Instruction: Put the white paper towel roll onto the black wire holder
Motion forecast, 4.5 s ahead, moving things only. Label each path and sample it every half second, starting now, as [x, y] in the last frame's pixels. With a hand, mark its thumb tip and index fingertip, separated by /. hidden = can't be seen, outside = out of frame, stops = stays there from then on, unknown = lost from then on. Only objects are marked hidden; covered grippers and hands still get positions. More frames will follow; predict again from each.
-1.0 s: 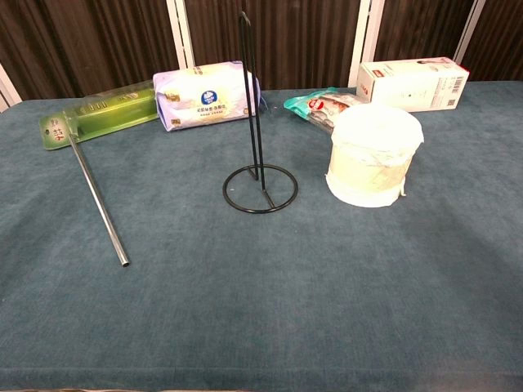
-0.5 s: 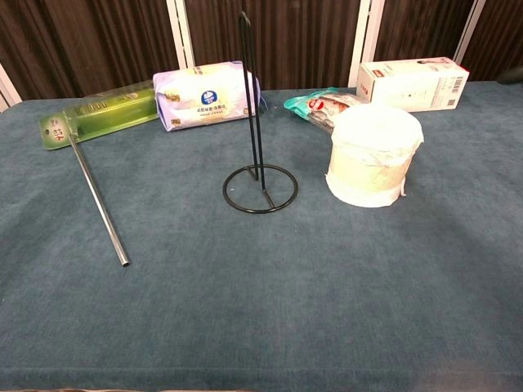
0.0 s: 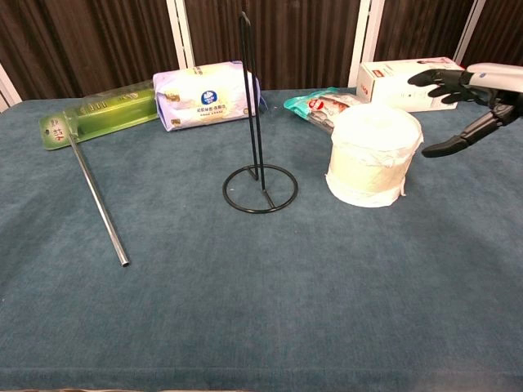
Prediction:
white paper towel roll: [373, 154] [373, 154] [374, 150] [373, 108] hidden [242, 0] [246, 35] [275, 154] [258, 157] [257, 158]
black wire holder: [257, 131] [257, 131] [257, 131] [257, 131] [257, 131] [257, 131] [256, 130] [278, 131] [258, 130] [254, 130]
five-fingered robot hand: [422, 153]/[408, 81] [391, 158]/[381, 99] [379, 145]/[376, 102] [380, 100]/[381, 56] outside outside [241, 2]/[248, 0] [263, 9]/[274, 0] [358, 70]/[372, 0] outside

